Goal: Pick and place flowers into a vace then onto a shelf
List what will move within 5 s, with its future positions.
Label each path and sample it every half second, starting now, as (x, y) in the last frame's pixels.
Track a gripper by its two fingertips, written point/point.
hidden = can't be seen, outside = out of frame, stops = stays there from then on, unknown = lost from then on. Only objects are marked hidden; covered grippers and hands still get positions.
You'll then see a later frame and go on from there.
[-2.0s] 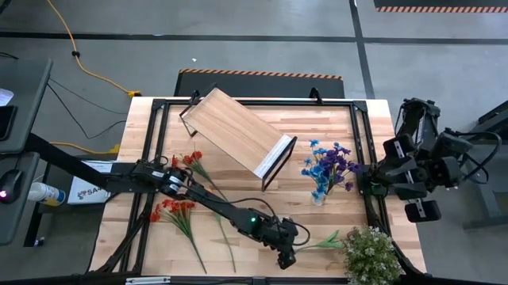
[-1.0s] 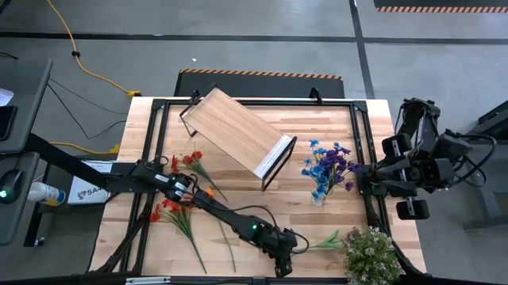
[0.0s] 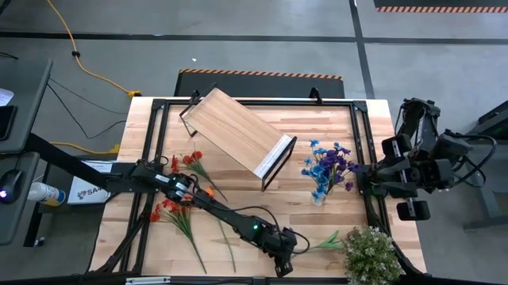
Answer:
robot's left gripper: (286, 256)/(289, 262) (286, 245)/(289, 252) (273, 239)/(276, 245) (257, 228)/(261, 234) (242, 221)/(247, 228) (240, 221)/(244, 228) (241, 221)/(244, 228) (242, 218)/(245, 226) stops
robot's right gripper: (382, 183)/(380, 175) (387, 214)/(383, 206) (378, 248)/(372, 241) (355, 254)/(351, 248) (333, 277)/(329, 271) (324, 281)/(320, 276) (312, 272)/(308, 267) (313, 266)/(310, 261) (315, 257)/(313, 252) (316, 251)/(314, 247) (316, 250)/(314, 245)

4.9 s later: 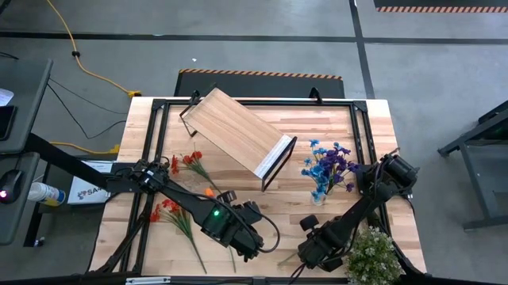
dark pink tulip: (324, 245) hidden (321, 252) (319, 251) (315, 251) (307, 242) (302, 209) (307, 185) (310, 184) (306, 188) (305, 187)
robot's left gripper: (242, 216)/(246, 223) (242, 216)/(246, 223) (242, 216)/(245, 224) (239, 224)/(242, 231) (241, 230)/(244, 238) (234, 226)/(236, 234) (235, 230)/(239, 238) (246, 237)/(249, 245) (262, 241)/(263, 249) (267, 238)/(269, 246) (271, 229)/(273, 237)
robot's right gripper: (316, 250)/(314, 246) (316, 249)/(316, 248) (315, 251)/(315, 251) (300, 258)/(300, 258) (303, 257)/(303, 257) (296, 259)/(296, 259) (285, 224)/(285, 224) (295, 194)/(295, 194) (294, 199)/(294, 199) (291, 202)/(291, 202) (288, 203)/(288, 203)

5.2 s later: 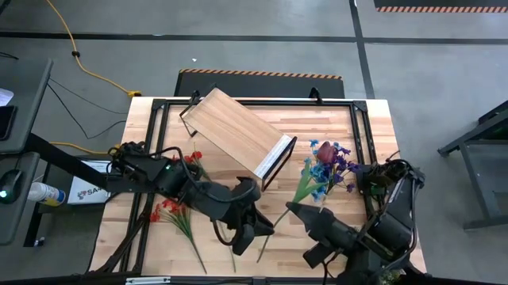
dark pink tulip: (304, 186) (302, 185) (302, 184) (301, 170) (309, 165) (317, 160) (323, 161) (328, 163) (334, 172) (334, 178) (338, 184)
robot's left gripper: (272, 226)/(274, 234) (273, 228)/(273, 230) (273, 224)/(273, 226) (274, 210)/(275, 212) (280, 189)/(281, 191) (291, 194)/(291, 196) (297, 197)/(298, 200) (297, 195)/(298, 198) (298, 197)/(298, 200) (290, 196)/(291, 211) (270, 191)/(274, 210)
robot's right gripper: (287, 201)/(287, 201) (284, 201)/(284, 201) (285, 202)/(285, 202) (294, 220)/(295, 217) (323, 227)/(328, 218) (329, 207)/(329, 193) (310, 197)/(308, 183) (307, 200)/(303, 184) (304, 190)/(304, 189) (308, 177)/(308, 177) (328, 188)/(328, 188)

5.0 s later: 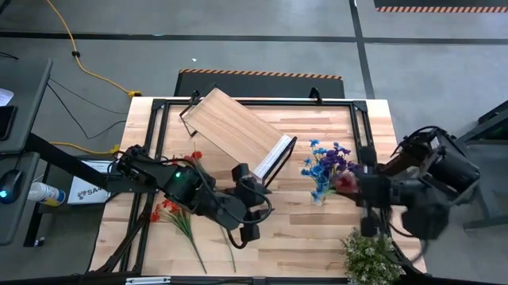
dark pink tulip: (338, 184) (376, 234) (369, 222) (361, 211) (354, 201) (345, 201) (343, 200) (344, 197) (348, 204) (352, 207) (355, 207)
robot's left gripper: (270, 191)/(274, 210) (267, 192)/(271, 208) (266, 202)/(270, 217) stops
robot's right gripper: (328, 188)/(328, 188) (354, 227)/(354, 227) (341, 228)/(341, 228) (337, 204)/(337, 204) (338, 196)/(338, 196) (334, 196)/(334, 196) (330, 197)/(330, 197) (336, 200)/(336, 197) (340, 205)/(340, 200) (346, 210)/(345, 205) (348, 208)/(347, 203)

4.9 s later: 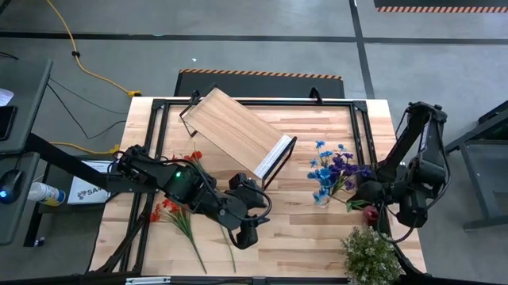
dark pink tulip: (355, 207) (355, 207) (355, 207) (356, 210) (354, 213) (351, 216) stops
robot's left gripper: (266, 206)/(269, 221) (266, 205)/(270, 221) (266, 205)/(270, 221) (266, 205)/(270, 220) (266, 205)/(270, 220) (265, 204)/(269, 220) (253, 204)/(258, 218) (222, 216)/(233, 225) (203, 244)/(216, 247) (189, 255)/(203, 254) (179, 243)/(193, 242)
robot's right gripper: (348, 209)/(347, 203) (347, 207)/(347, 201) (350, 211)/(348, 198) (361, 216)/(356, 200) (371, 217)/(365, 203) (379, 220)/(371, 207) (387, 218)/(371, 206) (415, 207)/(389, 193) (429, 197)/(403, 180) (432, 194)/(405, 177) (439, 188)/(410, 173)

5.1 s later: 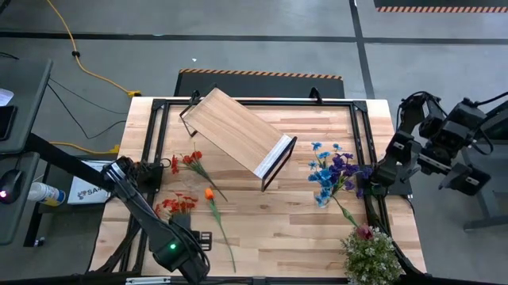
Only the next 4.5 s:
large red flower bunch: (179, 222) (179, 222) (180, 222) (182, 222) (184, 221) (190, 215) (201, 200) (211, 185) (188, 147) (155, 102)
robot's left gripper: (177, 241)/(191, 240) (183, 243)/(195, 242) (186, 244)/(198, 242) (188, 243)/(196, 242) (190, 243)/(191, 243) (181, 251)/(182, 251) (187, 253)/(189, 253) (219, 221)/(221, 222) (205, 182)/(206, 184) (175, 136)/(175, 138)
robot's right gripper: (440, 188)/(411, 173) (433, 191)/(404, 175) (430, 189)/(400, 174) (426, 187)/(398, 172) (426, 187)/(398, 172) (426, 187)/(398, 172) (425, 188)/(398, 171) (425, 188)/(398, 171) (425, 188)/(398, 170) (415, 179)/(392, 159)

